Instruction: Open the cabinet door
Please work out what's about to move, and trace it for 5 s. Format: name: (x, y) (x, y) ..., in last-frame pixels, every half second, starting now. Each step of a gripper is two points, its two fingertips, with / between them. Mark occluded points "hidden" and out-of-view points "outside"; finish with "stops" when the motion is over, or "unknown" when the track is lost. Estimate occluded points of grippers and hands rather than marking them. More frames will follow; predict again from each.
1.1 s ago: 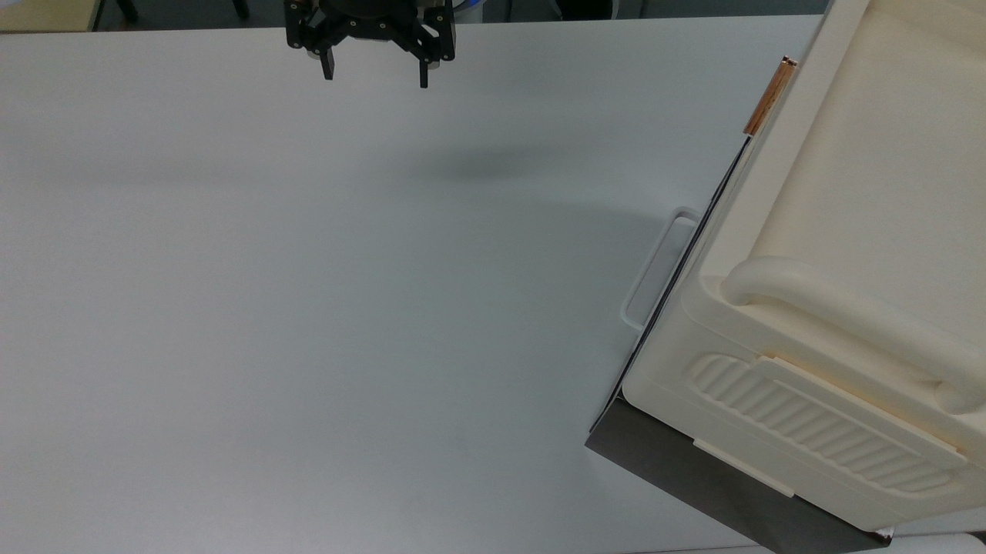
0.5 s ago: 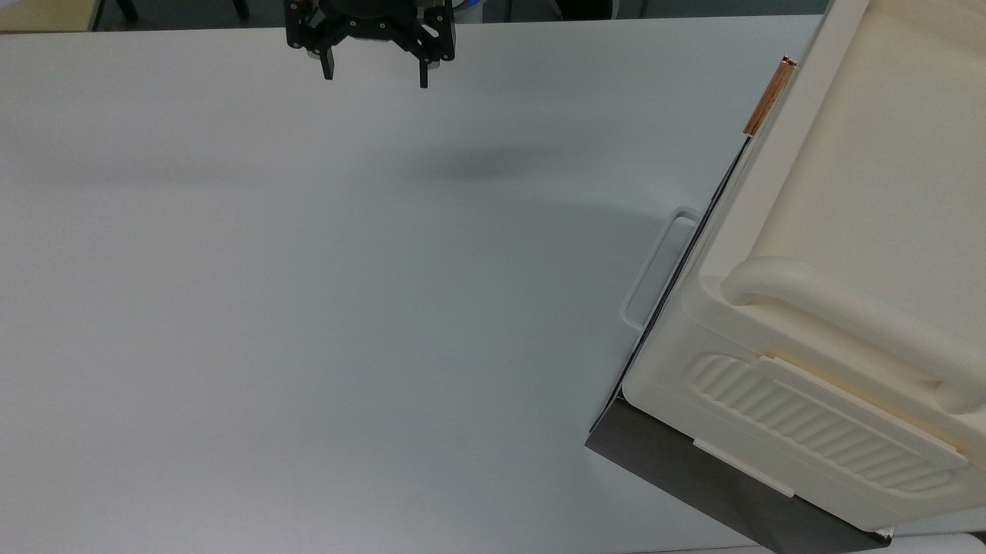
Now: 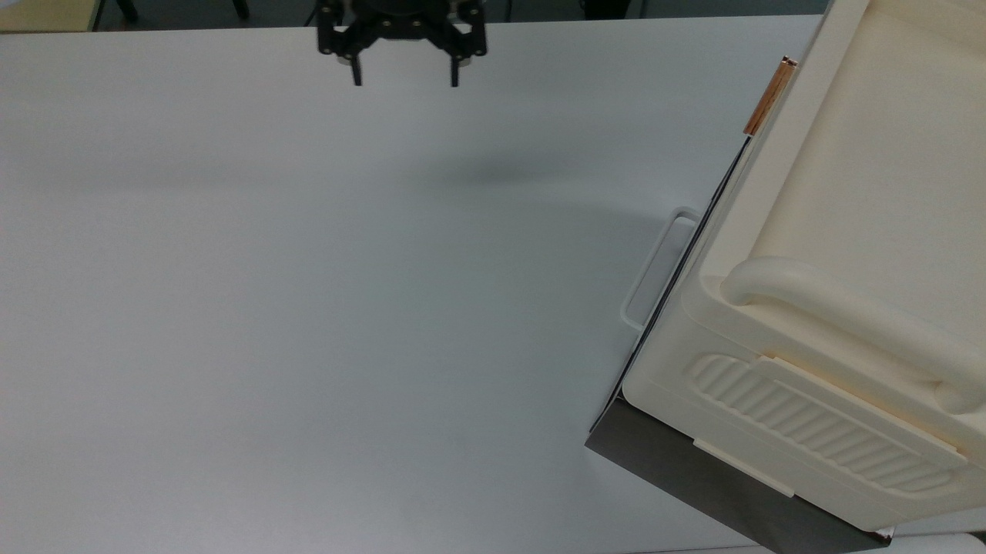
cream cabinet door with copper handle: (735, 185) (735, 185) (735, 185) (735, 185) (735, 185) (735, 185) (735, 185) (734, 185) (724, 183) (701, 177) (693, 175)
gripper: (367, 80)/(455, 80) (534, 75)/(612, 48) (642, 63)/(703, 6) (713, 91)/(755, 33) (742, 93)/(771, 46) (752, 106)/(771, 74) (762, 97)/(771, 78) (771, 88)/(776, 79) (751, 80)/(757, 71) (628, 48)/(660, 11) outside

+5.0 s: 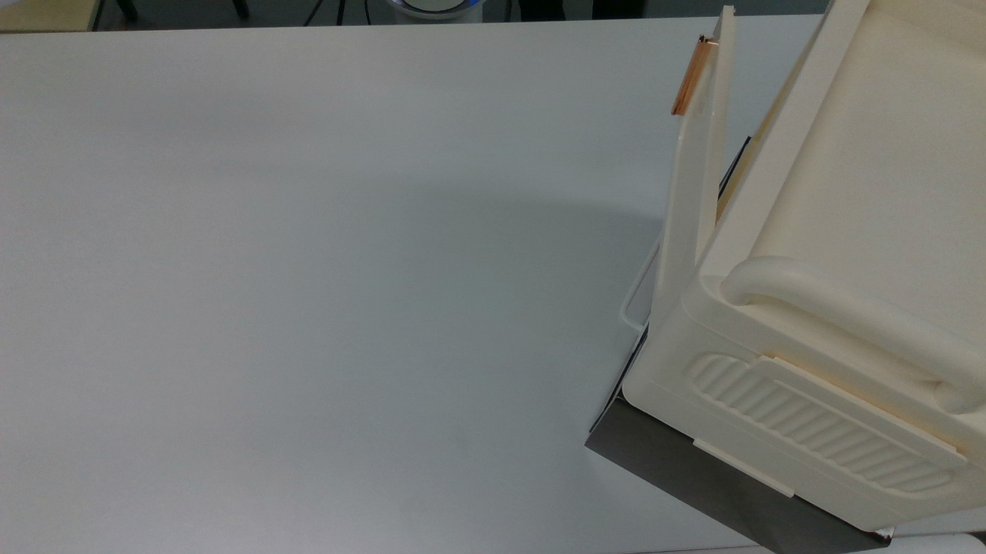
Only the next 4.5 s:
cream cabinet door with copper handle: (693, 175) (693, 175) (693, 175) (687, 176) (639, 184) (567, 206) (526, 246) (513, 278) stops
gripper: outside outside (766, 15)/outside (760, 36)/outside (651, 77)/(703, 30) (571, 102)/(630, 59) (507, 111)/(573, 74) (425, 120)/(513, 95) (382, 94)/(470, 90) (337, 73)/(425, 80)

